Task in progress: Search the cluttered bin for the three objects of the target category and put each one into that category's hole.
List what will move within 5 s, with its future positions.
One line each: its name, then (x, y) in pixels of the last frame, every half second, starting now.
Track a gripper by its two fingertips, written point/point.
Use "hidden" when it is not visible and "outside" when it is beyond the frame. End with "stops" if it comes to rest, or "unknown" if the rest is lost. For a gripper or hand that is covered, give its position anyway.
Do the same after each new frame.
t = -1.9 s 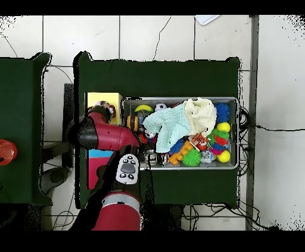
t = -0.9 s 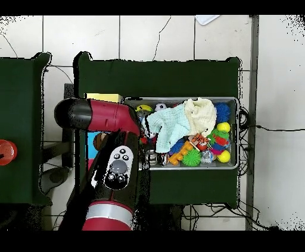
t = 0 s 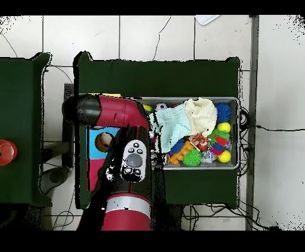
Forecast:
gripper: (102, 110)/(110, 108) (105, 110)/(113, 109) (105, 110)/(113, 109) (106, 112)/(108, 112) (101, 110)/(101, 110) (140, 95)/(140, 95) (166, 104)/(166, 104) (139, 124)/(139, 124) (137, 128)/(137, 128) (138, 133)/(138, 133) (135, 135)/(143, 133)

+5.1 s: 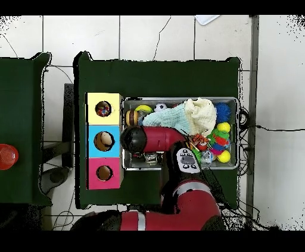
multicolored rope ball: hidden hidden (132, 145) (132, 145) hidden hidden hidden (131, 158) (122, 153) (104, 99) (97, 83)
red plastic cup: (6, 156) (2, 156) (0, 154) (0, 153) (1, 155) stops
gripper: (135, 136)/(143, 133) (130, 135)/(139, 133) (129, 130)/(137, 129) (130, 132)/(138, 130) (130, 141)/(138, 139) (132, 142)/(136, 141) (134, 140)/(134, 140) (128, 149)/(128, 149) (118, 144)/(118, 144) (103, 96)/(103, 96) (95, 82)/(95, 82)

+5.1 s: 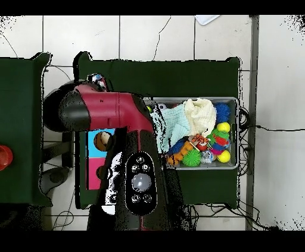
multicolored rope ball: (97, 81) (103, 89) hidden hidden hidden hidden hidden hidden hidden hidden hidden
gripper: (96, 82)/(96, 82) (103, 89)/(103, 89) (107, 104)/(107, 104) (103, 109)/(103, 109) (98, 115)/(101, 114) (96, 120)/(106, 119) (101, 119)/(101, 119) (99, 120)/(99, 120) (99, 130)/(99, 130) (92, 137)/(92, 137) (76, 120)/(76, 120)

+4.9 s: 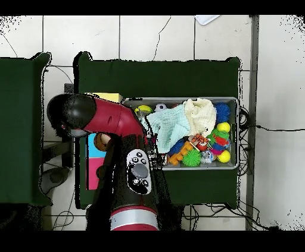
gripper: (78, 121)/(78, 121) (72, 121)/(72, 121) (82, 114)/(82, 114) (90, 109)/(90, 109) (92, 108)/(92, 108) (99, 107)/(99, 107) (109, 104)/(109, 104) (115, 101)/(115, 101) (104, 124)/(104, 124) (78, 127)/(78, 127) (63, 114)/(63, 114)

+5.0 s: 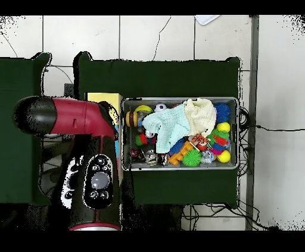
gripper: (63, 114)/(63, 114) (66, 125)/(66, 125) (76, 129)/(76, 129) (81, 129)/(81, 129) (87, 127)/(87, 127) (90, 121)/(90, 121) (105, 112)/(105, 112) (115, 107)/(115, 107) (113, 106)/(113, 106) (102, 108)/(102, 108) (103, 106)/(103, 106)

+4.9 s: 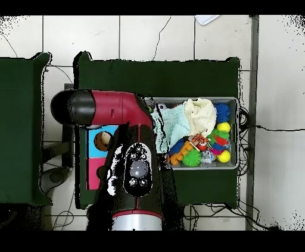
gripper: (103, 108)/(103, 108) (106, 97)/(106, 97) (108, 98)/(108, 98) (106, 100)/(106, 100) (106, 101)/(106, 101) (109, 111)/(109, 111) (110, 110)/(110, 110) (111, 112)/(111, 112) (120, 97)/(120, 97) (143, 83)/(143, 83) (173, 87)/(181, 85)

